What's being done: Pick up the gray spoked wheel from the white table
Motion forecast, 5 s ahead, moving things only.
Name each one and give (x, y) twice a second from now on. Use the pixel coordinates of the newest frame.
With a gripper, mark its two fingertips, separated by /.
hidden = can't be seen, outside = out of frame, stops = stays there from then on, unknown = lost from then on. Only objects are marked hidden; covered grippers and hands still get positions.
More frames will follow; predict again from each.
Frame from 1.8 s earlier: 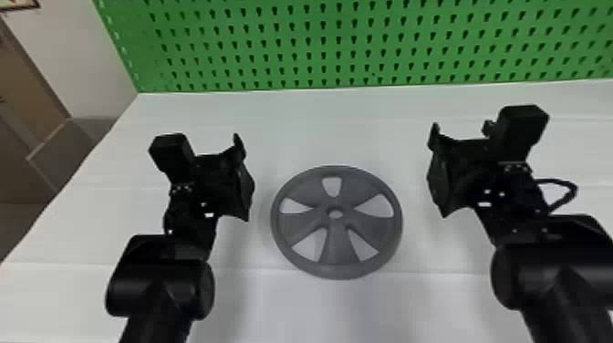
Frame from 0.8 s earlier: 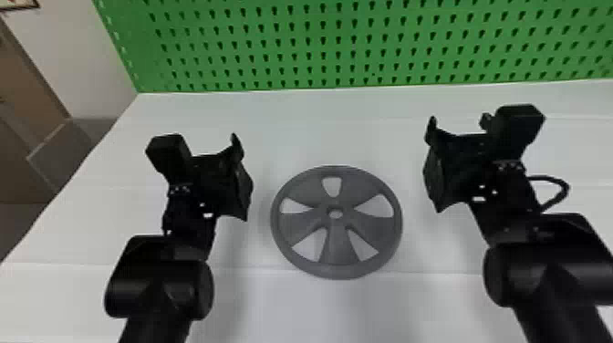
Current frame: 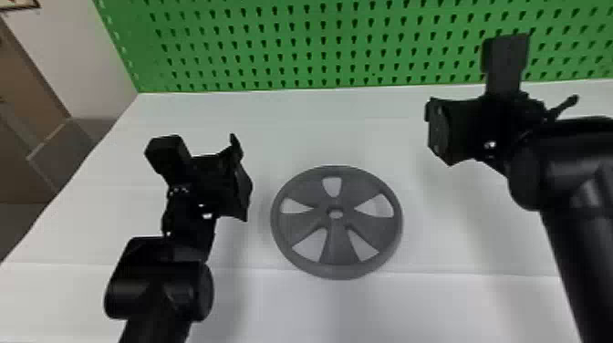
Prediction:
robot's left gripper: (189, 143)/(236, 137) (189, 143)/(236, 137) (191, 139)/(239, 134) (194, 135)/(242, 132) (197, 129)/(245, 127) (198, 127)/(247, 125) (200, 126)/(248, 124) (202, 127)/(250, 125) (203, 127)/(251, 126) (202, 124)/(250, 122) (200, 121)/(248, 119)
robot's right gripper: (431, 108)/(478, 103) (428, 113)/(472, 111) (422, 133)/(463, 130) (430, 169)/(471, 169) (442, 194)/(484, 193) (447, 202)/(489, 200) (447, 202)/(490, 199) (436, 200)/(478, 194) (406, 191)/(446, 184) (391, 187)/(431, 181) (379, 193)/(418, 186)

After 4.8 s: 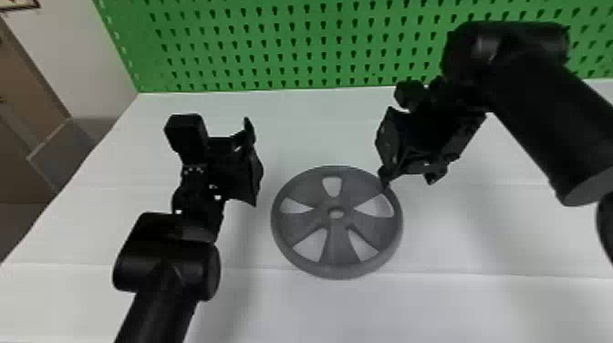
robot's left gripper: (201, 122)/(249, 120) (199, 121)/(247, 119) (198, 121)/(246, 120) (197, 122)/(245, 120) (198, 121)/(247, 119) (198, 112)/(247, 110) (205, 103)/(256, 101) (196, 116)/(245, 113) (190, 125)/(239, 122) (194, 123)/(243, 120) (194, 121)/(243, 118)
robot's right gripper: (385, 190)/(425, 184) (378, 193)/(416, 185) (375, 185)/(414, 175) (362, 187)/(401, 173) (361, 189)/(400, 177) (369, 199)/(409, 191) (377, 202)/(417, 195) (373, 204)/(412, 197) (371, 208)/(409, 203) (380, 211)/(417, 205) (387, 213)/(425, 207)

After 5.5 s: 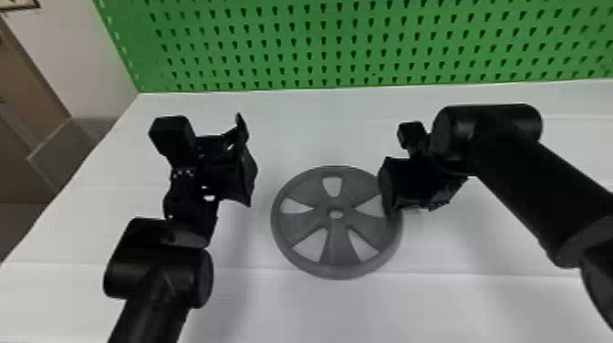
gray spoked wheel: (336, 221) (336, 221) (338, 221) (342, 222) (347, 224) (350, 216) (345, 173) (350, 120) (368, 80) (385, 73) (393, 78)
robot's left gripper: (192, 119)/(242, 116) (192, 119)/(242, 116) (193, 117)/(242, 115) (193, 117)/(242, 114) (193, 118)/(242, 115) (191, 122)/(240, 119) (186, 125)/(236, 121) (178, 125)/(228, 120) stops
robot's right gripper: (390, 215)/(426, 210) (392, 215)/(418, 211) (393, 217)/(417, 213) (400, 221)/(405, 219) (400, 220)/(405, 219) (408, 201)/(414, 200) (406, 161)/(411, 160) (413, 113)/(419, 113) (436, 84)/(442, 85) (455, 79)/(462, 80) (464, 89)/(471, 89)

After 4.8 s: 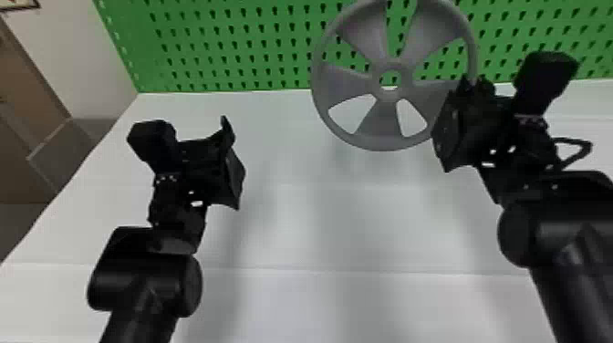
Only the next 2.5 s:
gray spoked wheel: (394, 71) (393, 89) (395, 102) stops
robot's right gripper: (467, 78)/(474, 79) (465, 99)/(472, 100) (467, 110)/(474, 110) stops

